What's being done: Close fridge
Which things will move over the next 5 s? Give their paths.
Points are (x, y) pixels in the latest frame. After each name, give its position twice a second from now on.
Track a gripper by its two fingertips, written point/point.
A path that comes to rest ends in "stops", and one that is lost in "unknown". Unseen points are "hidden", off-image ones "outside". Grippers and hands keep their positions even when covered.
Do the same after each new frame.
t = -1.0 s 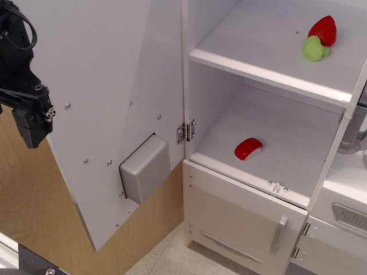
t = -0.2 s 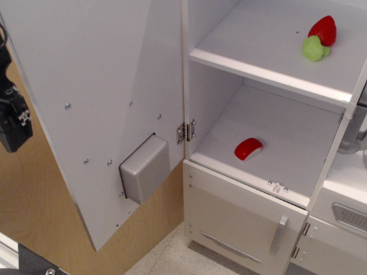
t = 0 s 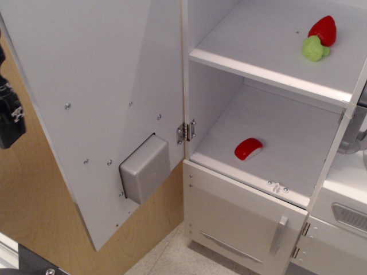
white fridge door: (108, 99) (108, 99) (110, 100) (136, 109) (179, 120) (231, 116) (252, 109) (258, 106) (261, 104) (267, 96) (268, 92)
black two-finger gripper: (0, 120)/(3, 149) (0, 107)/(1, 133) (0, 104)/(11, 127) (23, 129)/(64, 149) (91, 133)/(135, 155) (122, 102)/(165, 117) (144, 77)/(186, 89) (156, 62)/(199, 70) (163, 49)/(206, 55) (176, 43)/(219, 47) (179, 40)/(222, 44)

